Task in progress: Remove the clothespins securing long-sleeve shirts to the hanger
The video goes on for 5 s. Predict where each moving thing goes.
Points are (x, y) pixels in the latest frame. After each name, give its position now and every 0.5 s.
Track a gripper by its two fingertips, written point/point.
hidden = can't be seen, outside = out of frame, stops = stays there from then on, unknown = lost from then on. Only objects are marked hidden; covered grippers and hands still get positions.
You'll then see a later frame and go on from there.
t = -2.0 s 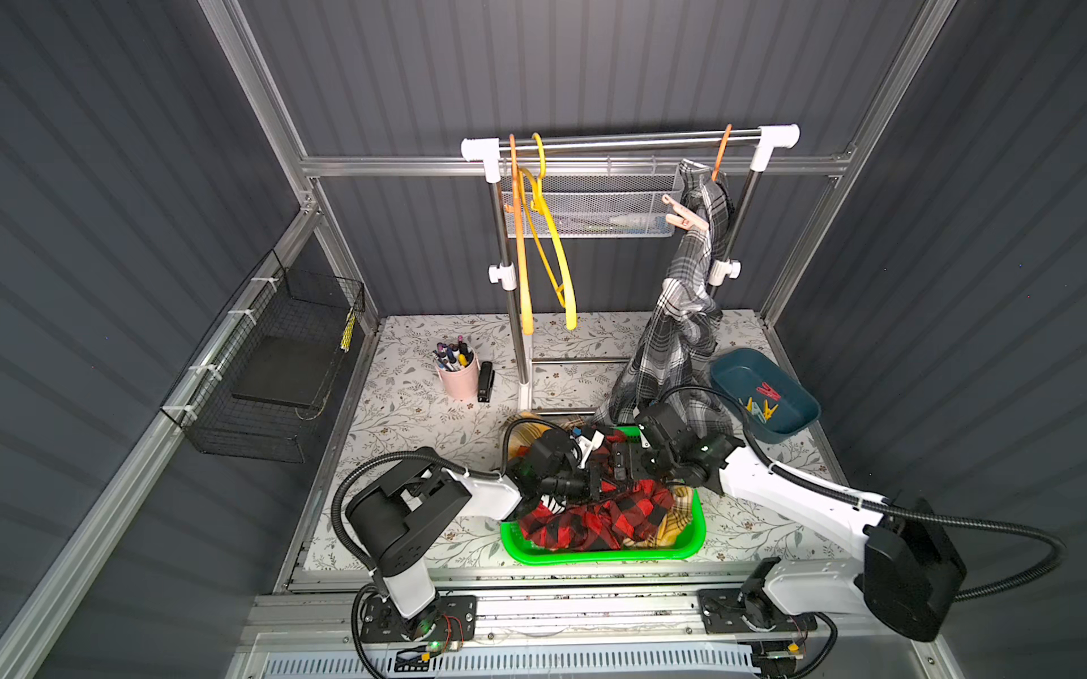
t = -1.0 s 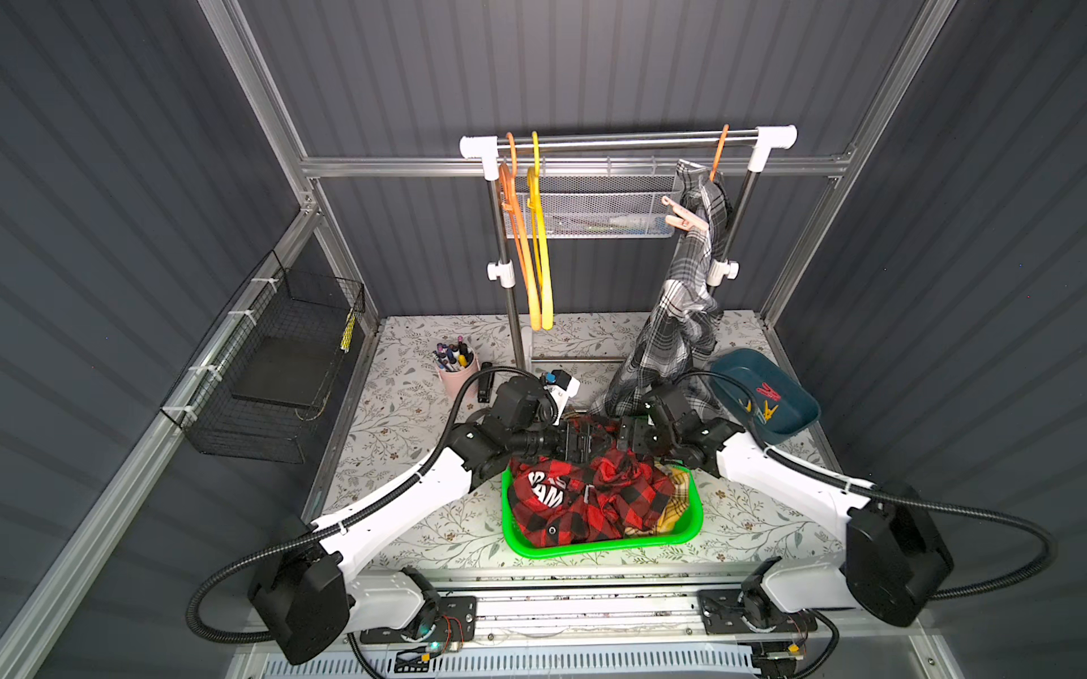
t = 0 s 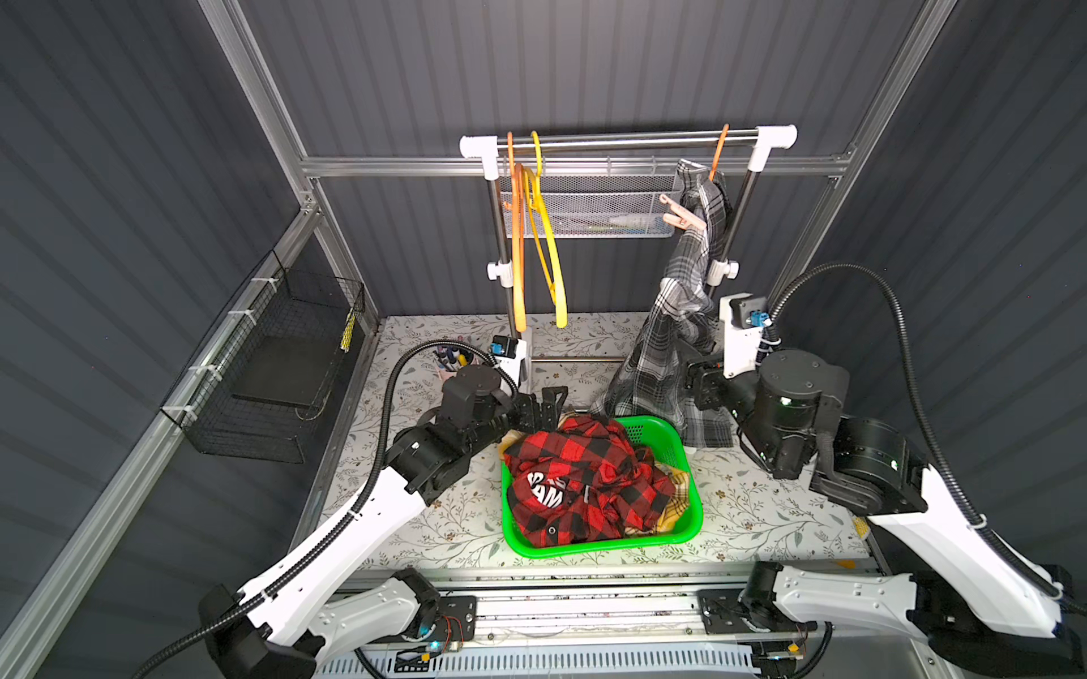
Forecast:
grey plaid shirt: (676, 331) (676, 331) (676, 331) (679, 333) (681, 332) (685, 324) (684, 318) (666, 345) (638, 393) (617, 415) (596, 411)
orange hanger: (703, 212) (703, 212) (703, 212) (705, 212) (704, 211) (708, 199) (706, 195) (670, 250) (617, 337) (563, 394) (523, 389)
pink clothespin: (683, 214) (683, 214) (681, 214) (695, 217) (703, 215) (718, 201) (723, 199) (691, 259) (639, 343) (580, 396) (549, 389)
white clothespin: (693, 165) (693, 165) (693, 165) (686, 168) (680, 173) (679, 169) (671, 168) (627, 220) (569, 313) (513, 390) (474, 389)
robot's left gripper: (523, 382)/(566, 391) (507, 375)/(552, 384) (505, 377)/(550, 386) (504, 380)/(549, 388) (504, 380)/(549, 388) (505, 379)/(549, 387) (507, 380)/(551, 388) (507, 386)/(549, 392) (491, 396)/(529, 392) (469, 434)/(503, 420) (472, 432)/(502, 416)
robot's right gripper: (678, 343)/(728, 332) (660, 282)/(729, 267) (655, 266)/(718, 256) (692, 267)/(730, 262) (718, 265)/(726, 264) (723, 249)/(731, 248) (735, 228)/(744, 226) (722, 284)/(730, 281) (661, 370)/(666, 365) (608, 416)/(612, 410) (580, 402)/(583, 396)

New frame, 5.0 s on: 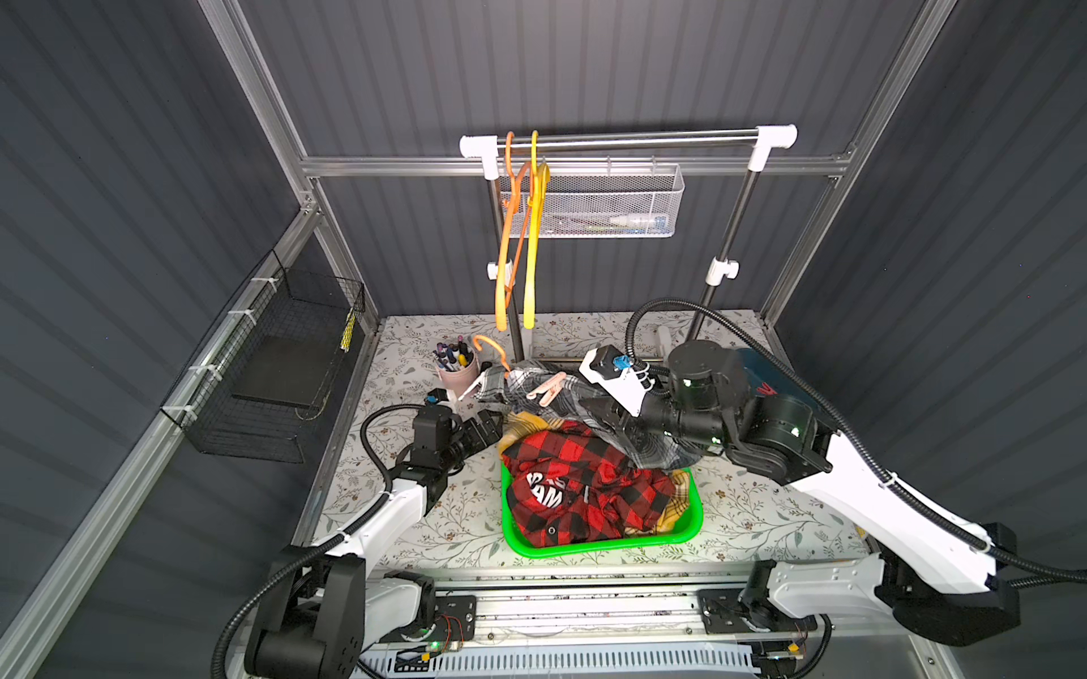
grey plaid shirt: (596, 411) (577, 395) (555, 379) (537, 363) (534, 350) (526, 328) (531, 333) (565, 378) (574, 417) (576, 453) (574, 448)
orange hanger: (523, 389) (498, 373) (482, 354) (470, 333) (465, 303) (460, 257) (472, 262) (519, 317) (531, 356) (533, 390) (542, 380)
pink clothespin: (549, 389) (536, 371) (532, 352) (522, 330) (518, 294) (525, 250) (541, 259) (579, 304) (583, 341) (577, 375) (594, 363)
white clothespin: (474, 389) (440, 371) (415, 350) (390, 328) (377, 304) (354, 264) (360, 263) (427, 312) (453, 351) (465, 385) (477, 366)
robot's left gripper: (472, 432)/(502, 416) (472, 414)/(501, 399) (479, 380)/(497, 372) (495, 346)/(495, 346) (521, 334)/(521, 334) (519, 316)/(519, 316) (528, 308)/(528, 308) (571, 384)/(571, 384) (565, 449)/(565, 449) (545, 475)/(557, 470) (515, 464)/(542, 455)
robot's right gripper: (580, 402)/(583, 396) (568, 383)/(571, 377) (568, 370)/(571, 363) (558, 353)/(561, 345) (559, 301)/(562, 293) (559, 273)/(563, 264) (570, 264)/(574, 256) (611, 319)/(614, 313) (603, 366)/(606, 361) (599, 390)/(602, 386) (612, 388)/(614, 385)

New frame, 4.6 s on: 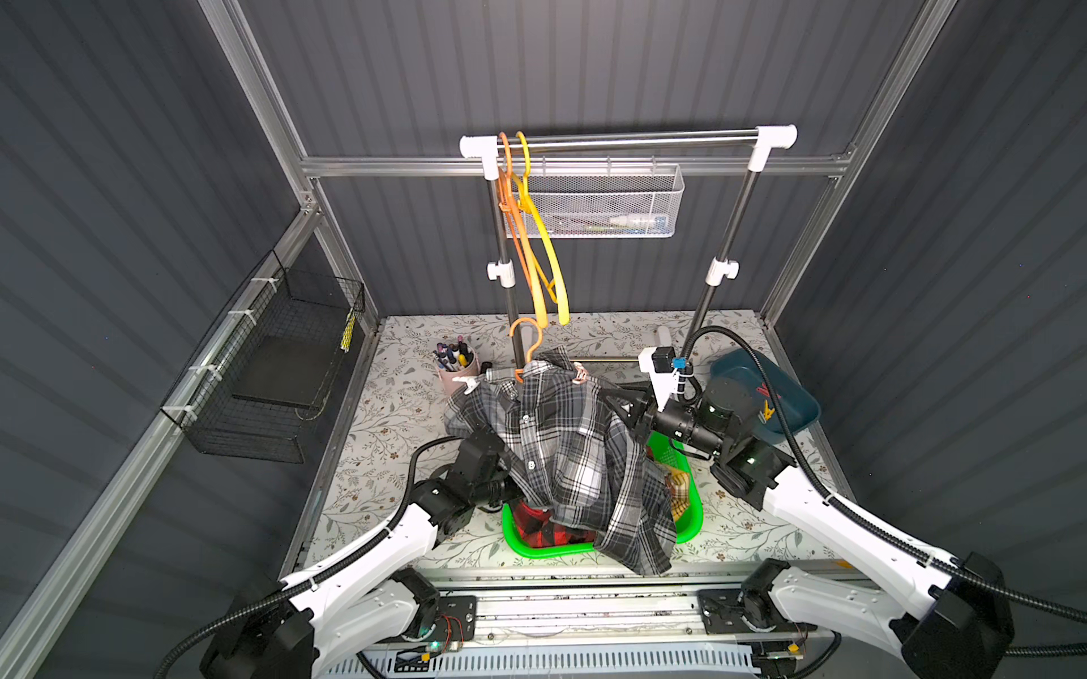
grey plaid shirt: (574, 453) (574, 447) (575, 448) (579, 446) (584, 434) (584, 432) (585, 428) (593, 432) (610, 445) (601, 459) (590, 466)
orange hanger: (533, 390) (545, 378) (550, 378) (557, 375) (573, 360) (574, 357) (576, 353) (588, 356) (615, 370) (594, 383) (573, 395)
pink clothespin: (579, 373) (598, 361) (607, 362) (618, 359) (638, 346) (641, 342) (641, 335) (645, 338) (654, 356) (634, 378) (607, 393)
white clothespin: (465, 384) (480, 361) (488, 363) (499, 362) (517, 339) (520, 336) (522, 330) (539, 335) (580, 357) (554, 374) (528, 390)
robot's left gripper: (538, 477)/(557, 470) (511, 461)/(539, 452) (487, 468)/(519, 457) (475, 473)/(504, 458) (503, 452)/(531, 452) (483, 450)/(519, 454) (492, 448)/(524, 463) (514, 439)/(535, 462) (523, 432)/(536, 464) (500, 388)/(531, 410) (504, 365)/(530, 378)
robot's right gripper: (601, 392)/(604, 389) (615, 386)/(618, 383) (629, 386)/(631, 383) (633, 385)/(635, 382) (654, 372)/(657, 369) (655, 372)/(658, 369) (658, 368)/(661, 366) (654, 364)/(658, 362) (672, 382)/(676, 381) (660, 390)/(664, 387) (631, 409)/(634, 405)

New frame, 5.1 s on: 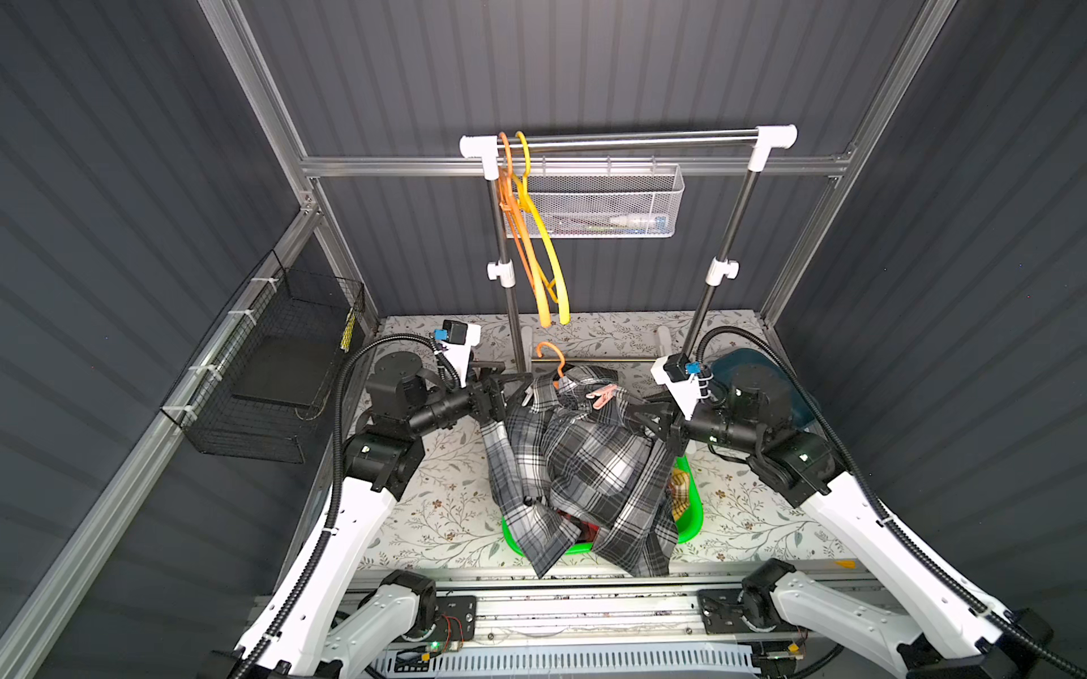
grey plaid shirt: (588, 467) (570, 477) stops
orange hanger: (569, 397) (546, 402) (538, 401) stops
pink clothespin: (601, 396) (585, 399) (578, 399) (575, 398) (574, 396) (583, 394) (584, 394) (584, 394) (584, 394) (586, 390) (650, 351)
white clothespin: (523, 394) hidden hidden hidden hidden (484, 415) stops
robot's left gripper: (505, 365)/(531, 377) (531, 372)/(555, 384) (521, 365)/(543, 370) (533, 363)/(544, 366) (538, 361)/(540, 362) (550, 360)/(552, 361) stops
robot's right gripper: (628, 409)/(631, 404) (611, 412)/(613, 407) (605, 413)/(606, 408) (600, 411)/(601, 406) (600, 411)/(605, 399) (617, 411)/(631, 381) (590, 419)/(604, 383) (574, 408)/(588, 373) (573, 401)/(579, 383) (578, 388)/(581, 381) (640, 344)/(645, 339)

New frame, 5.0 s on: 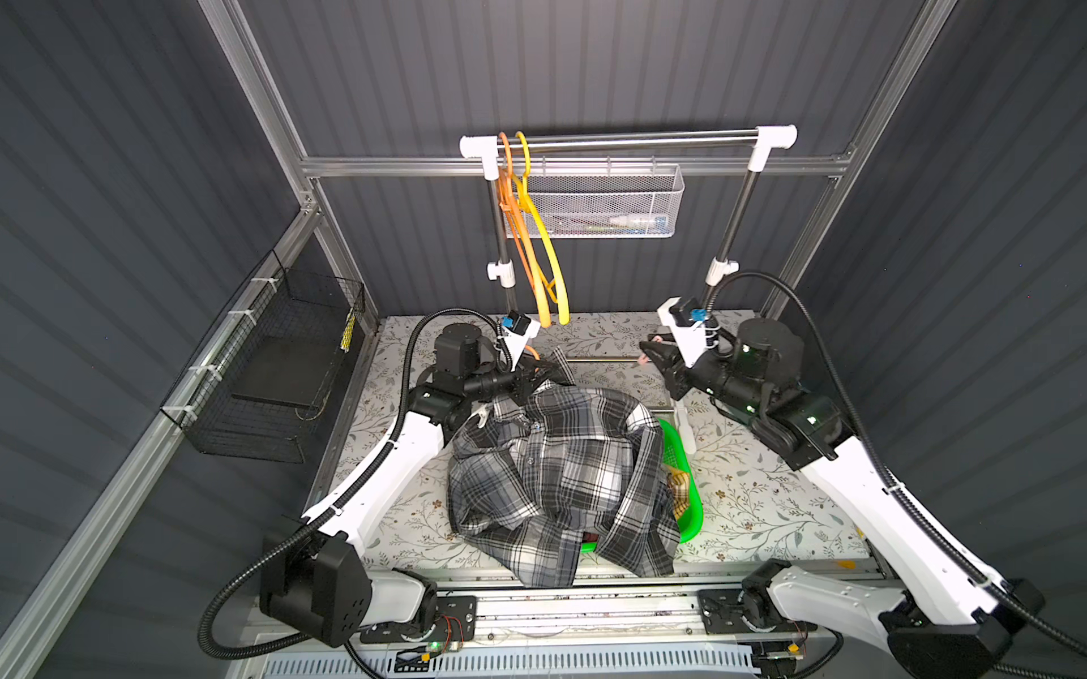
orange hanger: (540, 396) (540, 396) (540, 396) (541, 396) (543, 396) (543, 393) (550, 385) (563, 377) stops
pink clothespin: (650, 351) (726, 378) (754, 399) hidden hidden hidden hidden hidden hidden hidden hidden
white clothespin: (482, 412) (482, 412) (482, 412) (483, 412) (485, 412) (484, 407) (491, 389) (510, 372) (518, 370) (513, 373) (504, 368)
robot's left gripper: (555, 366)/(557, 367) (556, 366)/(557, 368) (557, 366)/(558, 367) (557, 364)/(559, 365) (561, 368)/(562, 370) (561, 366)/(563, 367) (538, 338)/(558, 356) (497, 330)/(526, 355) (493, 341)/(518, 375) (507, 356)/(521, 383) (512, 362)/(517, 373)
robot's right gripper: (640, 344)/(645, 339) (728, 368)/(734, 369) (754, 370)/(773, 381) (705, 338)/(729, 341) (614, 382)/(628, 361) (586, 406)/(595, 390) (595, 395)/(597, 392) (619, 388)/(620, 385) stops

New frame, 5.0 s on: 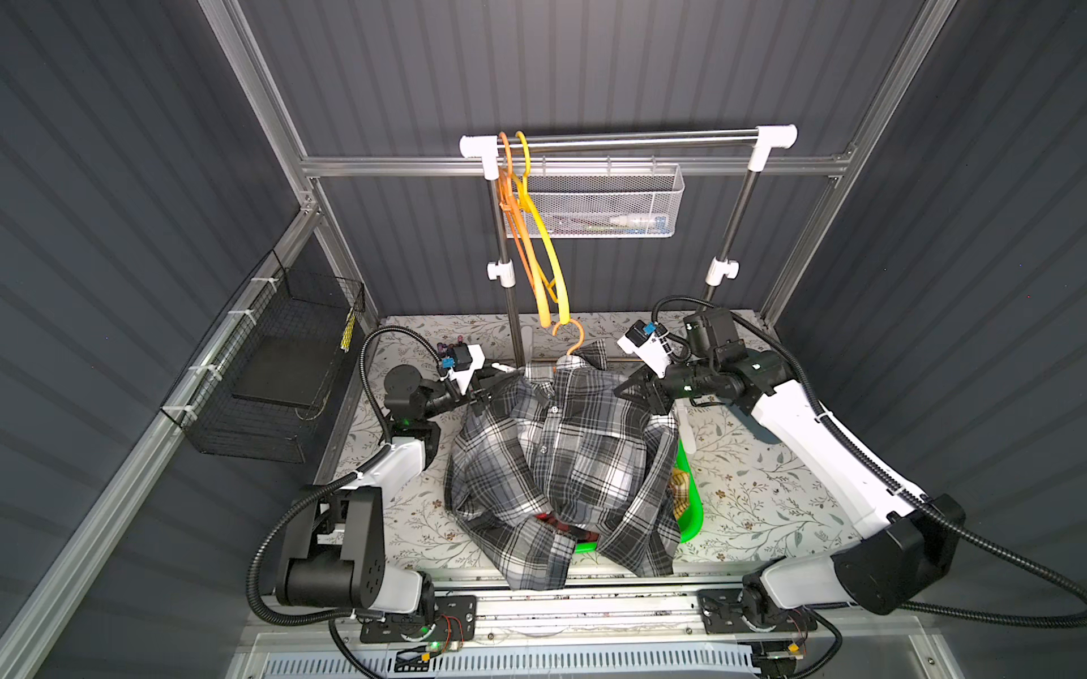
white clothespin: (504, 368) (510, 358) (525, 345) (530, 347) (530, 355) (532, 361) (534, 360) (535, 360) (537, 360) (561, 361) (722, 360)
robot's left gripper: (513, 362)/(517, 373) (510, 347)/(513, 352) (524, 323)/(528, 327) (527, 333)/(532, 335) (527, 341)/(532, 343) (529, 346)/(533, 347) (531, 345)/(535, 346) (533, 346)/(537, 347) (527, 344)/(542, 346) (509, 334)/(530, 336) (493, 328)/(519, 334)
robot's right gripper: (616, 392)/(617, 390) (614, 395)/(616, 393) (621, 423)/(635, 415) (611, 394)/(631, 379) (548, 376)/(566, 359) (527, 376)/(542, 361) (525, 369)/(536, 358) (529, 364)/(533, 360) (529, 364)/(533, 360) (557, 376)/(562, 373) (715, 374)/(720, 375)

